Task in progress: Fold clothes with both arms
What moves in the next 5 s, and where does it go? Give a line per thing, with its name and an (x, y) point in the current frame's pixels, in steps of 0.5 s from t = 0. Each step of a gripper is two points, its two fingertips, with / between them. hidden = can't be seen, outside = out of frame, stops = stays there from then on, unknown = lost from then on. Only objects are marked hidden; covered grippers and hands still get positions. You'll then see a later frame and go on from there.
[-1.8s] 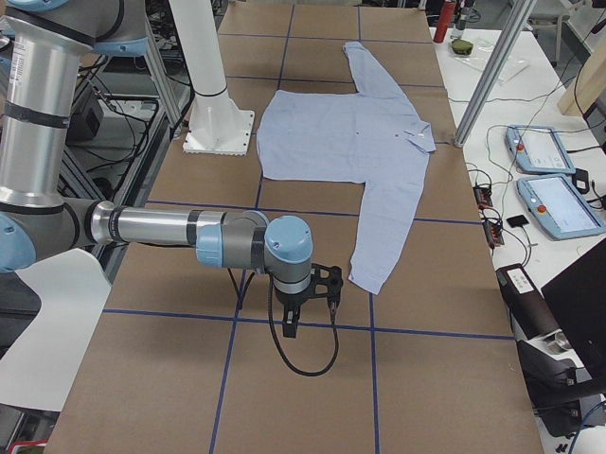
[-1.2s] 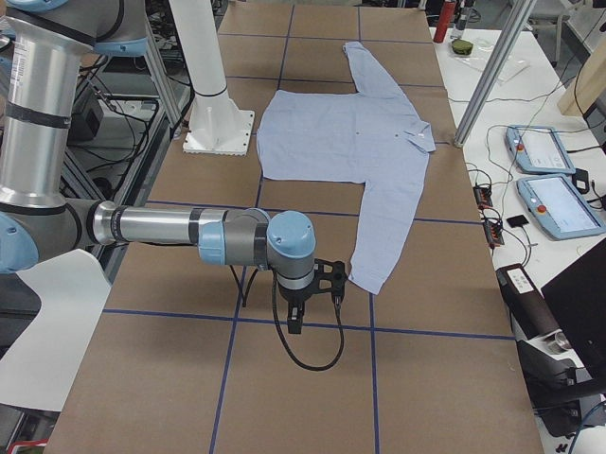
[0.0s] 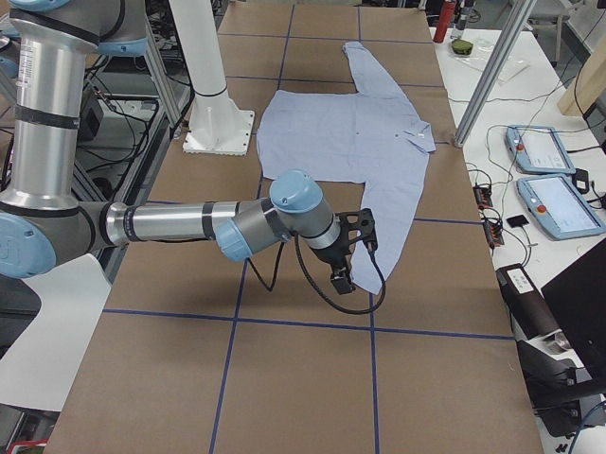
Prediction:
light blue shirt: (356, 148) (356, 148) (356, 148) (356, 148) (356, 148) (356, 147) (356, 147) (356, 147) (355, 143) (352, 136) (351, 133)
robot's right gripper: (349, 254)/(352, 287) (366, 226)/(369, 253) (367, 243)/(368, 270) (364, 259)/(364, 284) (361, 267)/(361, 288) (359, 267)/(359, 285) (359, 272)/(359, 277) (361, 260)/(361, 261) (383, 214)/(383, 215) (402, 142)/(402, 142) (392, 110)/(392, 110)

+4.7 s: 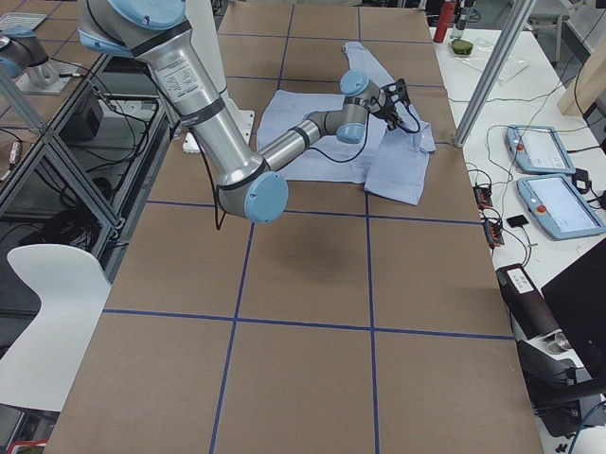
robot's left gripper: outside outside outside outside outside outside outside/(353, 4) (356, 19)/(349, 26) (349, 34)/(345, 40) (349, 38)/(346, 43) (348, 41)/(347, 45)
robot's right gripper: (400, 123)/(400, 124) (388, 105)/(388, 105) (374, 102)/(374, 103) (367, 97)/(367, 98) (370, 86)/(370, 96) (395, 90)/(394, 104) (400, 107)/(404, 125) (387, 141)/(395, 162) (384, 145)/(392, 167) stops

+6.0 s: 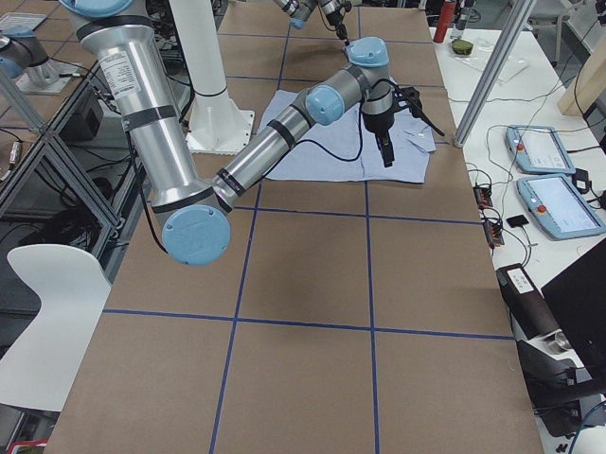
robot's left gripper: (348, 46)/(348, 46) (353, 43)/(353, 43) (367, 59)/(367, 59) (373, 95)/(373, 95) (368, 114)/(368, 114) (356, 126)/(356, 126) (351, 129)/(348, 131) (347, 115)/(336, 123) (336, 88)/(323, 95) (320, 67)/(311, 73) (294, 79)/(290, 86)
robot's right gripper: (380, 144)/(388, 166) (380, 144)/(387, 165) (380, 144)/(387, 166) (379, 146)/(386, 168) (379, 147)/(386, 169) (379, 148)/(386, 170) (379, 148)/(386, 170) (374, 145)/(381, 166) (340, 126)/(342, 146) (298, 126)/(294, 145) (288, 129)/(284, 148)

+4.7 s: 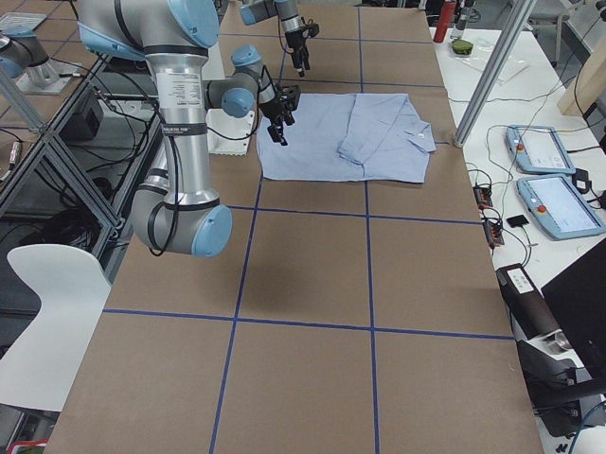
robot's left gripper: (309, 71)/(304, 77) (288, 82)/(285, 89) (285, 86)/(283, 94) (285, 89)/(283, 96) stops
robot's right gripper: (291, 127)/(286, 145) (288, 131)/(284, 151) (288, 132)/(284, 152) (288, 132)/(284, 152) (288, 132)/(284, 152) (288, 132)/(284, 152) (288, 132)/(284, 152) (288, 133)/(284, 152) (286, 136)/(282, 155) (284, 154)/(280, 174) (275, 162)/(271, 179)

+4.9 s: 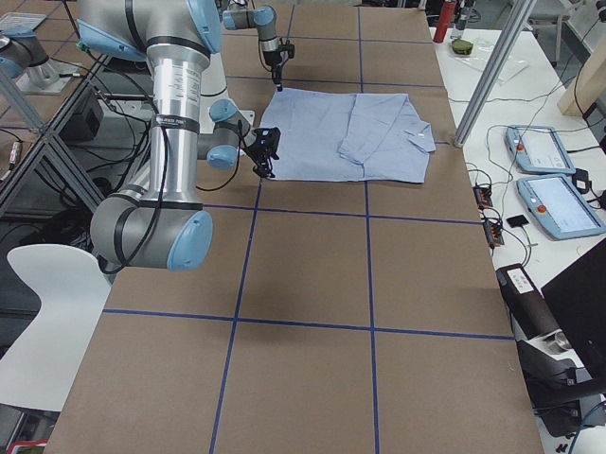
light blue shirt: (345, 137) (345, 137) (345, 137) (345, 137) (345, 137) (345, 136) (342, 133) (325, 118) (329, 120) (339, 125) (343, 127)
robot's left gripper: (281, 92)/(281, 92) (283, 91)/(283, 91) (283, 91)/(283, 91) (283, 91)/(283, 91) (283, 91)/(283, 91) (283, 90)/(283, 90) (282, 84)/(282, 84) (265, 46)/(265, 46) (277, 52)/(277, 52) (314, 57)/(314, 57) (342, 62)/(342, 63)
robot's right gripper: (278, 160)/(274, 177) (270, 166)/(265, 181) (269, 167)/(264, 180) (268, 172)/(264, 179) (265, 174)/(263, 181) (266, 176)/(265, 176) (270, 164)/(270, 164) (257, 128)/(257, 128) (273, 113)/(273, 113) (316, 115)/(316, 115) (362, 128)/(362, 128)

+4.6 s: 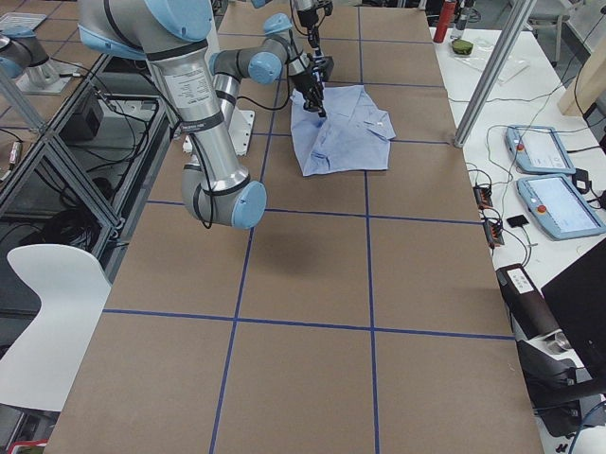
robot's left gripper: (319, 56)/(319, 56) (344, 65)/(344, 65) (360, 81)/(360, 81) (365, 84)/(365, 85) (371, 78)/(371, 78) (373, 72)/(371, 77) (368, 60)/(360, 69) (344, 66)/(338, 72) (328, 80)/(322, 87) (323, 87)/(319, 91) (319, 89)/(317, 92)
robot's right gripper: (324, 117)/(324, 117) (367, 130)/(367, 130) (384, 151)/(384, 151) (385, 158)/(385, 158) (388, 150)/(388, 150) (390, 150)/(390, 155) (388, 142)/(388, 160) stops

